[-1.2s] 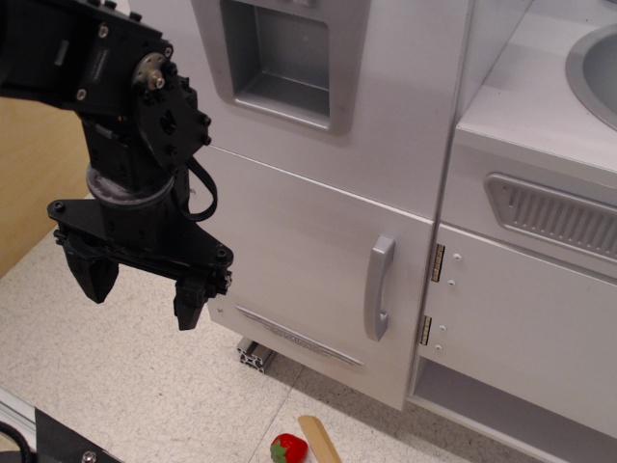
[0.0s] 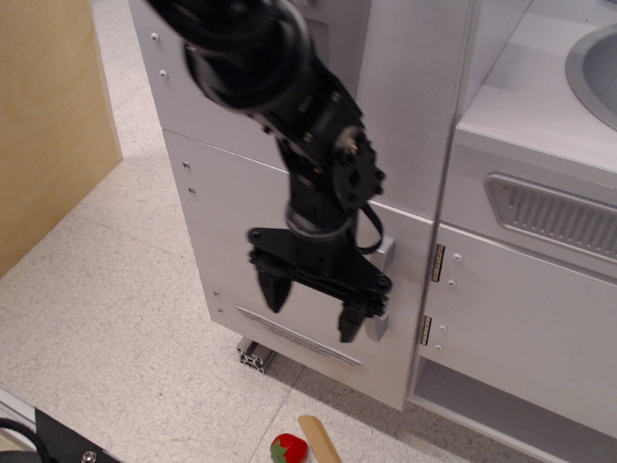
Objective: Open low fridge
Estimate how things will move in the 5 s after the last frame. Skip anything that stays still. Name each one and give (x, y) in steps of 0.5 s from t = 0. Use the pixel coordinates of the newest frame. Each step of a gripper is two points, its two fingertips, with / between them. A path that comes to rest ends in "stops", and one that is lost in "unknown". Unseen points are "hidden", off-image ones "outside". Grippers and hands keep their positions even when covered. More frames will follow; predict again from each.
white fridge door with grey handle: (304, 270) (304, 270) (304, 270) (304, 270) (292, 284) (288, 289) (288, 288) (288, 288) (287, 289) (261, 303) (221, 318)
black robot gripper: (276, 312)/(346, 341) (322, 287)/(390, 314) (342, 278)/(396, 302) (355, 283)/(379, 295) (317, 324)/(333, 334) (260, 314)/(298, 334) (295, 281)/(350, 305) (354, 252)/(421, 276) (386, 249)/(458, 274) (350, 299)/(419, 330) (255, 334)/(322, 367)

